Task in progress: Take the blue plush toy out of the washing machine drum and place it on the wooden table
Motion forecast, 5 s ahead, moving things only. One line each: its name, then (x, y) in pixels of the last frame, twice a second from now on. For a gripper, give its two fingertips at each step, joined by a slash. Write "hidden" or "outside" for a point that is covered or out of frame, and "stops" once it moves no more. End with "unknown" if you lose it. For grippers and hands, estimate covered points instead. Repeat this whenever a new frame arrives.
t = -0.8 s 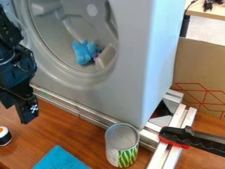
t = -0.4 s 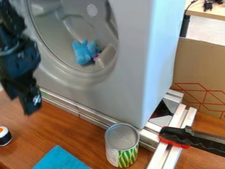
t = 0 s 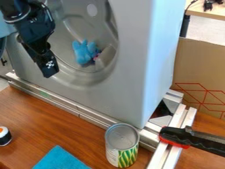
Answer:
blue plush toy: (85, 53) (85, 53) (85, 53) (85, 53) (81, 56) (76, 60) (71, 64) (49, 78) (27, 92) (10, 98) (6, 101)
black robot gripper: (48, 76)/(36, 62) (60, 59)/(48, 46) (73, 58)/(61, 46) (86, 57)/(74, 46) (85, 58)/(75, 49) (81, 60)/(73, 53) (77, 62)/(71, 57) (53, 74)/(48, 70) (30, 86)/(24, 82) (12, 92)/(7, 88) (7, 97)/(2, 93)

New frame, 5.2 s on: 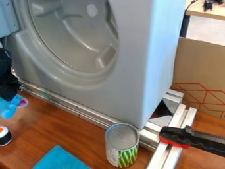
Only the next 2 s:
blue plush toy: (8, 104) (14, 107) (18, 109) (19, 112) (19, 112)
black robot gripper: (10, 101)/(4, 96) (16, 103)/(10, 99) (20, 104)/(13, 101) (20, 103)/(9, 98) (13, 96)/(4, 89)

